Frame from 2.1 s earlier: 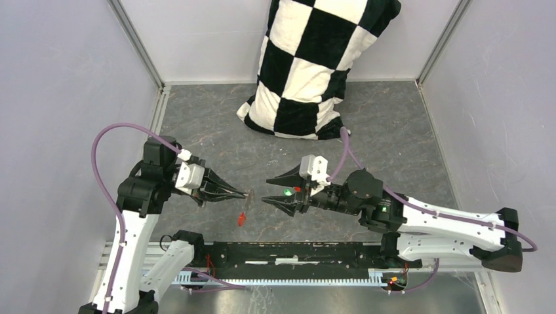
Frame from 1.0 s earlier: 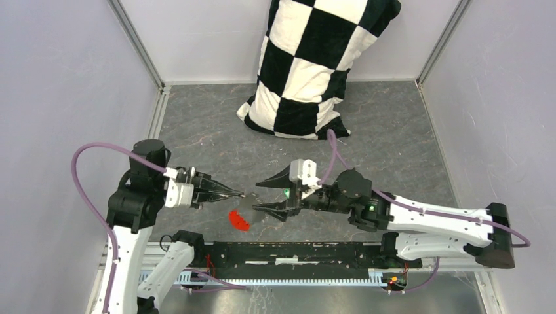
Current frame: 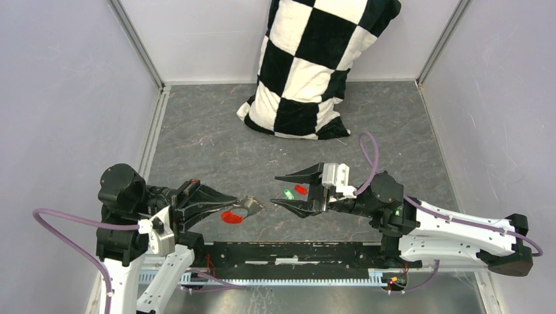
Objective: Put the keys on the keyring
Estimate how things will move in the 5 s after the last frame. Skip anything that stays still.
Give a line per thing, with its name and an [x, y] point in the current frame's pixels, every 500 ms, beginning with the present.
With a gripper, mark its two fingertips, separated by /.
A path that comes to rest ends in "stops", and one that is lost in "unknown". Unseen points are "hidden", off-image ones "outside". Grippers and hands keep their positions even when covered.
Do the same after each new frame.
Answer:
metal keyring holder with red handle: [242, 210] [251, 198] [251, 208] [249, 215] [248, 216] [248, 217] [247, 217] [245, 218] [246, 208] [247, 199] [249, 198]
key with green tag: [284, 198] [284, 198] [284, 198] [284, 198] [283, 197] [282, 197] [282, 196] [283, 196] [282, 193] [271, 191] [256, 194]
robot's left gripper: [237, 201]/[237, 201] [247, 188]/[247, 188] [250, 193]/[250, 193] [248, 196]/[248, 196] [248, 196]/[248, 196] [247, 197]/[247, 197] [247, 198]/[247, 198] [247, 199]/[247, 199] [247, 193]/[247, 193] [247, 181]/[247, 181] [247, 182]/[247, 182]
robot's right gripper: [270, 198]/[274, 178] [276, 184]/[285, 165] [289, 199]/[297, 188] [285, 202]/[290, 195] [288, 203]/[294, 198] [288, 198]/[293, 193] [287, 194]/[289, 192] [287, 190]/[287, 190] [282, 186]/[282, 186] [271, 185]/[271, 185] [256, 188]/[256, 188]

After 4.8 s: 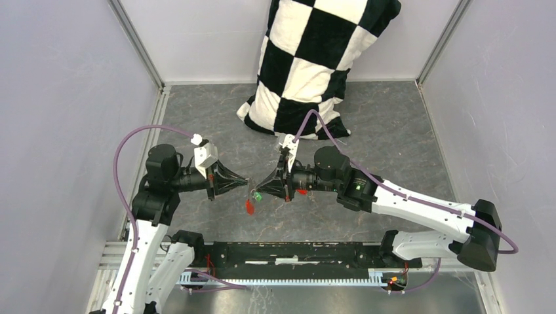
key with green tag: [256, 194] [256, 192] [255, 189] [255, 191] [256, 191] [265, 200] [274, 209] [283, 218] stops
robot's right gripper: [257, 187]/[257, 187] [254, 185]/[254, 185] [254, 182]/[254, 182] [254, 183]/[254, 183] [254, 183]/[254, 183] [282, 195]/[282, 195] [281, 207]/[281, 207] [281, 211]/[283, 209] [281, 214]/[287, 208] [281, 217]/[284, 214] [280, 215]/[283, 212]

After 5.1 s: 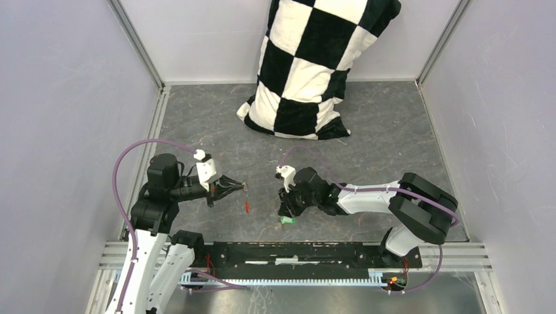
metal keyring holder with red handle: [246, 199] [248, 201] [248, 201] [248, 201] [248, 200] [248, 207] [246, 211] stops
key with green tag: [285, 221] [285, 222] [284, 223] [285, 221] [274, 209] [255, 208] [246, 207] stops
robot's left gripper: [243, 185]/[243, 185] [243, 185]/[243, 185] [242, 185]/[242, 185] [242, 185]/[242, 185] [242, 186]/[242, 186] [242, 195]/[242, 195] stops
robot's right gripper: [279, 213]/[281, 211] [278, 216]/[282, 212] [279, 218]/[282, 214] [281, 215]/[281, 215] [271, 205]/[271, 205] [254, 203]/[254, 203] [247, 202]/[247, 202] [248, 204]/[248, 204] [249, 203]/[249, 203] stops

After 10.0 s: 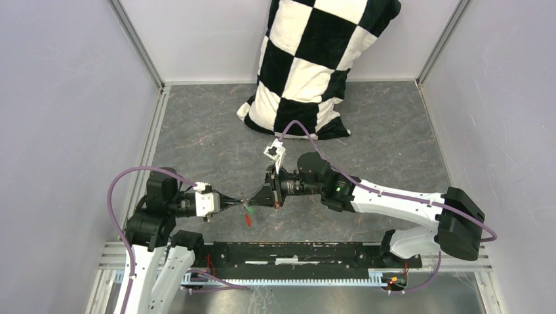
metal keyring holder with red handle: [247, 213] [242, 214] [248, 213] [244, 213] [243, 209] [245, 213] [242, 212] [241, 208] [239, 210] [239, 214] [245, 202]
key with green tag: [249, 207] [247, 208] [248, 206] [247, 205] [245, 205] [245, 204] [242, 205] [242, 199] [243, 198] [244, 198] [244, 192]
robot's left gripper: [242, 202]/[242, 202] [242, 202]/[242, 202] [242, 201]/[242, 201] [241, 200]/[241, 200] [240, 199]/[240, 199] [240, 198]/[240, 198] [241, 197]/[241, 197] [242, 187]/[242, 187] [240, 189]/[242, 195] [238, 190]/[240, 202] [235, 188]/[239, 202]
robot's right gripper: [249, 201]/[249, 201] [248, 200]/[248, 200] [247, 198]/[247, 198] [246, 198]/[246, 198] [244, 196]/[244, 196] [242, 199]/[242, 199] [237, 201]/[237, 201] [235, 192]/[235, 192] [235, 190]/[235, 190] [239, 187]/[239, 187] [241, 181]/[241, 181]

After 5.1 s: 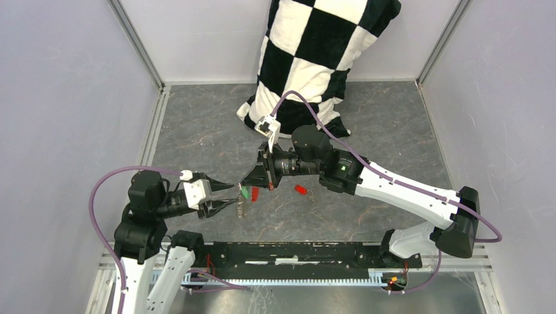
robot's left gripper: [234, 186]/[238, 198] [237, 190]/[239, 201] [236, 180]/[240, 190] [237, 178]/[241, 190] [236, 182]/[241, 199] [234, 178]/[238, 187] [235, 180]/[238, 186] [236, 181]/[239, 189] [236, 177]/[240, 185] [237, 178]/[238, 179] [237, 178]/[237, 178]

